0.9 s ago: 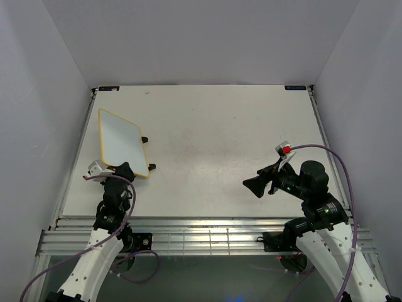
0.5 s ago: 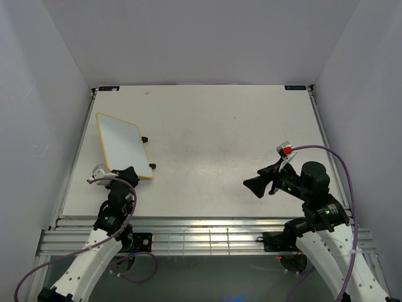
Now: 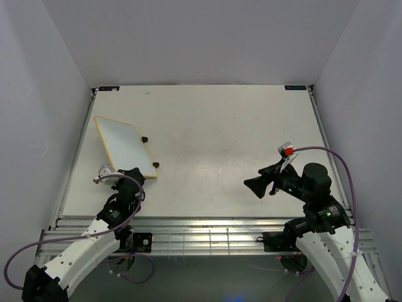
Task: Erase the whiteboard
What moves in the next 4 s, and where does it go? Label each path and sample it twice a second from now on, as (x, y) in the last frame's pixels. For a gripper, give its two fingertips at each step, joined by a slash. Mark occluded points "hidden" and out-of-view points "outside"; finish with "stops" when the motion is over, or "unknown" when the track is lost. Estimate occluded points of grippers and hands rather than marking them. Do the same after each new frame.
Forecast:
robot's left gripper: (136, 170)/(136, 169) (131, 182)/(140, 172) (128, 186)/(142, 171) (135, 178)/(149, 166) (126, 174)/(141, 167) (108, 155)/(132, 156) (118, 140)/(141, 140) (98, 162)/(124, 163) (95, 172)/(120, 174)
robot's right gripper: (244, 181)/(258, 171) (244, 181)/(258, 171) (244, 180)/(257, 171) (245, 178)/(260, 170) (250, 175)/(267, 168) (279, 163)/(303, 161) (287, 164)/(312, 164) (298, 169)/(325, 168) (296, 173)/(322, 173)

